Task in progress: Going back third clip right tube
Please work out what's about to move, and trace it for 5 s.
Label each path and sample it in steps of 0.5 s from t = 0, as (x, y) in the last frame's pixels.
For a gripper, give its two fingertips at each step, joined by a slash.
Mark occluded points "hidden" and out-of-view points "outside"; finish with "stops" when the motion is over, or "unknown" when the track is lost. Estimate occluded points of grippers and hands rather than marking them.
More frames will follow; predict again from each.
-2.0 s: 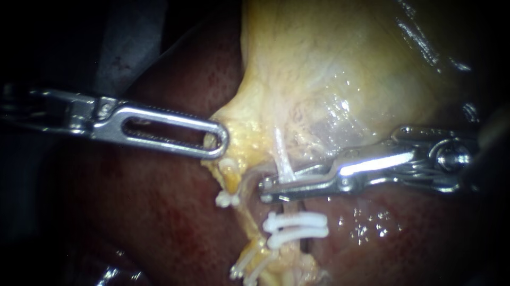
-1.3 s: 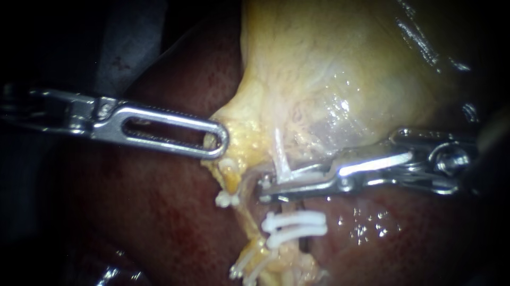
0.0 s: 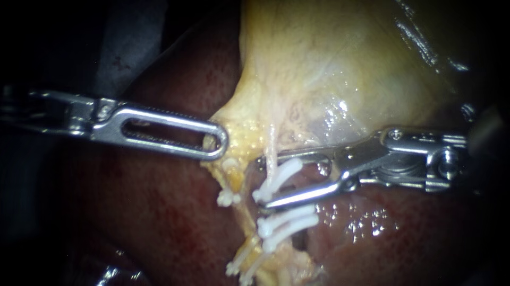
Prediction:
white surgical clip: (278, 180) (279, 178) (281, 177) (282, 176) (284, 175) (285, 175) (285, 175) (280, 172) (272, 174) (286, 172) (288, 166)
right gripper: (260, 207)/(258, 161) (262, 208)/(259, 156) (262, 206)/(260, 156) (262, 203)/(262, 156) (262, 199)/(263, 157) (264, 201)/(265, 157) (265, 203)/(267, 157) (261, 197)/(259, 156) (249, 201)/(253, 157) (263, 198)/(271, 156) (268, 191)/(275, 152)

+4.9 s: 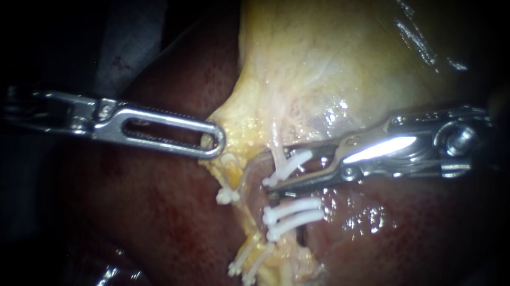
white surgical clip: (288, 167) (286, 164) (271, 171) (265, 174) (258, 182) (274, 184) (275, 180) stops
left gripper: (224, 142)/(220, 138) (223, 144)/(219, 140) (224, 145)/(220, 141) (226, 146)/(222, 142) (226, 147)/(222, 143) (226, 146)/(222, 142) (226, 147)/(222, 143) (227, 149)/(223, 145) (229, 151)/(226, 147) (235, 154)/(231, 150) (239, 155)/(235, 151)
right gripper: (269, 191)/(275, 153) (268, 189)/(274, 149) (258, 201)/(257, 151) (247, 204)/(250, 153) (237, 212)/(240, 158) (257, 214)/(253, 164) (255, 209)/(255, 162) (253, 204)/(256, 160) (252, 202)/(257, 160) (251, 205)/(257, 163) (255, 208)/(260, 164)

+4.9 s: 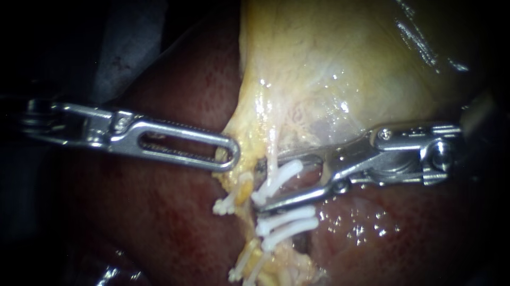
white surgical clip: (277, 180) (280, 177) (282, 175) (278, 179) (276, 181) (283, 178) (290, 175) (291, 175) (288, 177) (284, 179) (280, 181)
right gripper: (254, 210)/(259, 165) (257, 204)/(263, 161) (259, 200)/(264, 159) (255, 207)/(260, 161) (254, 212)/(258, 163) (259, 205)/(265, 162) (265, 198)/(272, 160) (265, 197)/(273, 161) (262, 201)/(271, 163) (255, 203)/(266, 165) (244, 204)/(257, 165)

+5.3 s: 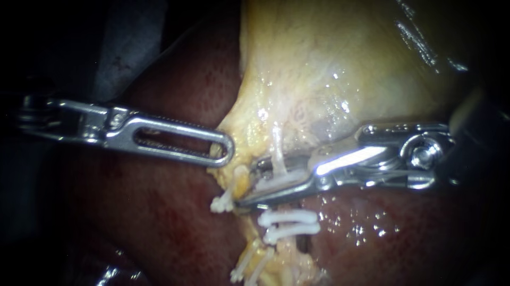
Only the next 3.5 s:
white surgical clip: (278, 182) (284, 180) (289, 178) (289, 178) (289, 178) (290, 178) (299, 181) (305, 182)
left gripper: (234, 151)/(230, 147) (233, 151)/(229, 147) (233, 151)/(229, 147) (233, 151)/(229, 147) (233, 151)/(229, 147) (233, 153)/(229, 149) (256, 171)/(252, 166) (271, 179)/(267, 174)
right gripper: (237, 204)/(252, 165) (284, 183)/(291, 143) (331, 162)/(330, 120) (339, 164)/(336, 115) (347, 166)/(343, 109) (353, 168)/(348, 105) (352, 172)/(347, 109) (351, 176)/(346, 113)

